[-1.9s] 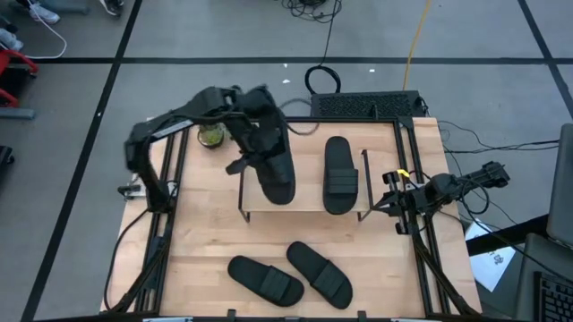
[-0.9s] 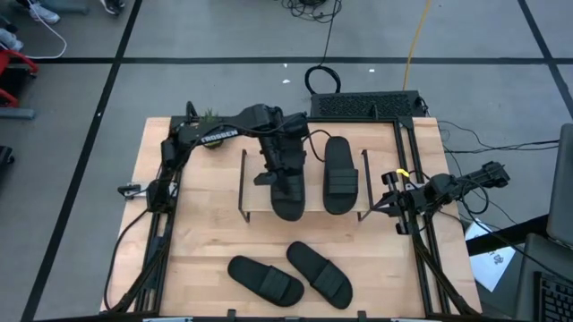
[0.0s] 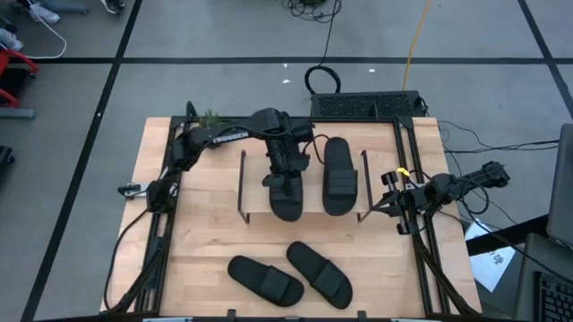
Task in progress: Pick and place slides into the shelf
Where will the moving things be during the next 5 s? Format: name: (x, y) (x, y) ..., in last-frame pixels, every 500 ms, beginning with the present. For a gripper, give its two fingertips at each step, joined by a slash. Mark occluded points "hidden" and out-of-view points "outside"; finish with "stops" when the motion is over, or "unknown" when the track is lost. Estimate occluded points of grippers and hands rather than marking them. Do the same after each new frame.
robot's left gripper: (287, 195)/(287, 195) (289, 190)/(287, 193) (291, 188)/(285, 198) (293, 181)/(285, 196) (292, 170)/(285, 187) (291, 165)/(282, 184) (261, 146)/(261, 153) (242, 149)/(242, 149) (231, 158)/(231, 158) (232, 172)/(232, 172) (241, 183)/(241, 183)
robot's right gripper: (373, 210)/(373, 210) (373, 210)/(373, 210) (374, 213)/(374, 213) (374, 213)/(374, 213) (374, 213)/(374, 213) (373, 213)/(373, 213) (371, 214)/(371, 214) (375, 225)/(375, 225) (369, 233)/(369, 233) (364, 231)/(364, 231) (358, 223)/(358, 223)

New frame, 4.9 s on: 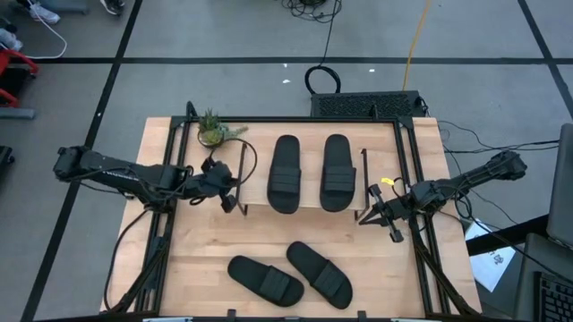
robot's left gripper: (240, 181)/(240, 181) (241, 191)/(241, 191) (236, 187)/(236, 187) (234, 184)/(234, 184) (227, 179)/(227, 179) (221, 176)/(221, 176) (227, 198)/(227, 198) (238, 211)/(238, 211) (238, 205)/(238, 205) stops
robot's right gripper: (359, 224)/(359, 224) (355, 217)/(355, 217) (359, 224)/(359, 224) (363, 232)/(363, 232) (363, 224)/(363, 224) (377, 220)/(377, 220) (386, 189)/(386, 189) (377, 187)/(377, 187) (370, 173)/(370, 173) (372, 167)/(372, 167) (358, 173)/(358, 173)

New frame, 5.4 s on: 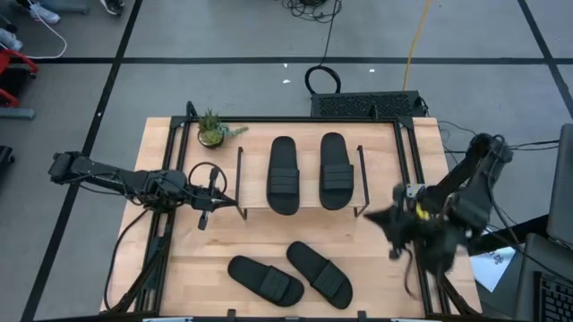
robot's right gripper: (364, 215)/(364, 215) (352, 262)/(352, 262) (348, 280)/(348, 280) (341, 302)/(341, 302) (343, 295)/(343, 295) (333, 309)/(333, 309) (340, 306)/(340, 306) (345, 304)/(343, 292) (339, 295)/(336, 280) (331, 285)/(329, 272) (323, 275)/(322, 264)

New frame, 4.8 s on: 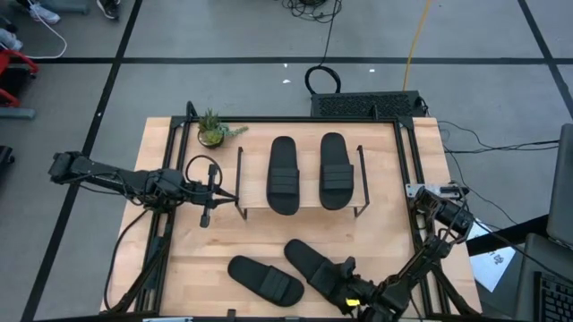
black slide sandal: (317, 272) (313, 267) (316, 266) (333, 252) (334, 234) (331, 229) stops
robot's right gripper: (326, 279)/(325, 266) (320, 268)/(320, 267) (320, 271)/(320, 271) (339, 248)/(339, 248) (337, 225)/(337, 225) (335, 227)/(335, 227) (329, 239)/(331, 234) (327, 241)/(331, 230) (330, 251)/(333, 242) (322, 275)/(322, 275) (324, 267)/(324, 267)

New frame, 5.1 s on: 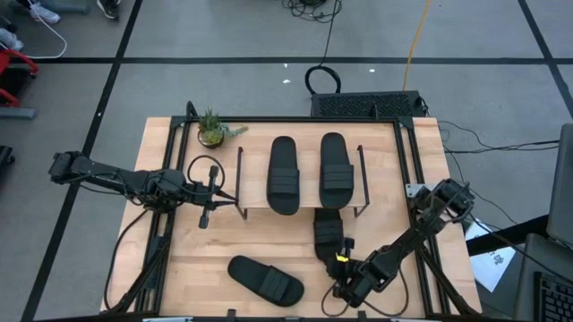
black slide sandal: (328, 228) (328, 217) (328, 210) stops
robot's left gripper: (239, 201)/(239, 202) (239, 201)/(239, 202) (239, 201)/(239, 202) (238, 206)/(237, 207) (236, 207)/(236, 209) (234, 184)/(235, 185) (237, 182)/(237, 184) (239, 182)/(238, 183) (237, 176)/(237, 177) (233, 162)/(233, 164) (234, 166)/(234, 167)
robot's right gripper: (324, 263)/(324, 263) (321, 247)/(321, 247) (322, 246)/(322, 246) (333, 253)/(333, 253) (356, 228)/(356, 228) (378, 189)/(378, 189) (385, 174)/(385, 174) (392, 202)/(392, 202) (390, 173)/(390, 173) (383, 168)/(383, 168) (383, 182)/(383, 182)

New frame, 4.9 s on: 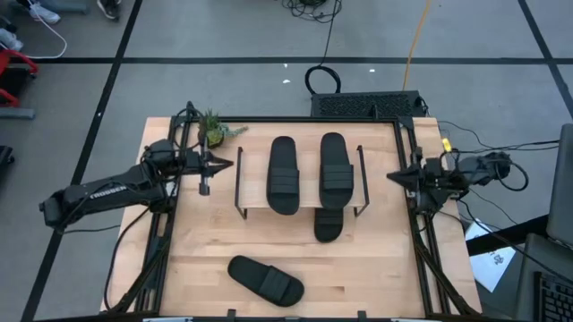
robot's left gripper: (233, 163)/(233, 164) (235, 172)/(235, 172) (234, 179)/(234, 179) (235, 191)/(235, 191) (239, 199)/(239, 199) (246, 202)/(246, 202) (247, 205)/(247, 205) (244, 204)/(244, 204) (243, 198)/(243, 198) stops
robot's right gripper: (387, 175)/(387, 175) (375, 183)/(375, 183) (379, 185)/(379, 185) (373, 195)/(373, 195) (369, 197)/(369, 197) (367, 201)/(367, 201) (366, 207)/(366, 207) (366, 200)/(366, 200) stops

